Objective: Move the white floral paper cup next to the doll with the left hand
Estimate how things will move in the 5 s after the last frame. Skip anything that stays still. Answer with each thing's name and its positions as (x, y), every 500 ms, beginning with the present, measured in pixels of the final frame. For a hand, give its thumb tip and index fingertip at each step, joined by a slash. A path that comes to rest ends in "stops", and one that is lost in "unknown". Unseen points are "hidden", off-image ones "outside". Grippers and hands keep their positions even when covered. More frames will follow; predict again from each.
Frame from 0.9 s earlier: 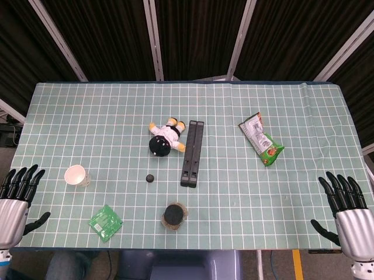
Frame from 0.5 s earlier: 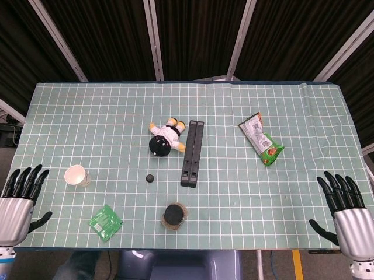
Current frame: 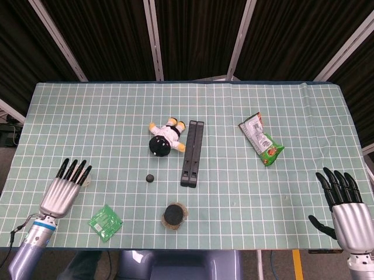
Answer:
white floral paper cup: (77, 176) (77, 176) (79, 174) (92, 174) (109, 170) (111, 161) (112, 159) (109, 162) (111, 164) (129, 163) (142, 170)
left robot hand: (78, 191)/(91, 166) (85, 185)/(100, 162) (83, 184)/(93, 164) (94, 182)/(96, 166) (110, 180)/(105, 154) (108, 181)/(114, 146) (113, 175)/(128, 148) (116, 171)/(127, 154) (117, 172)/(124, 155) (133, 171)/(129, 151) (144, 176)/(140, 156)
right robot hand: (310, 216)/(317, 173) (312, 216)/(321, 172) (313, 215)/(322, 172) (314, 214)/(323, 171) (315, 213)/(324, 170) (315, 213)/(324, 170) (315, 212)/(325, 169) (316, 211)/(325, 167) (316, 211)/(326, 168) (314, 212)/(323, 168) (316, 211)/(326, 167)

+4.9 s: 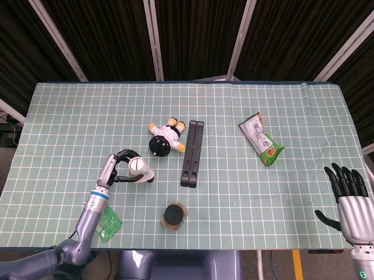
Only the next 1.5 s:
white floral paper cup: (141, 170) (147, 172) (150, 174) (150, 175)
left robot hand: (143, 176)/(139, 156) (148, 179)/(145, 157) (141, 178)/(133, 144) (107, 184)/(100, 142)

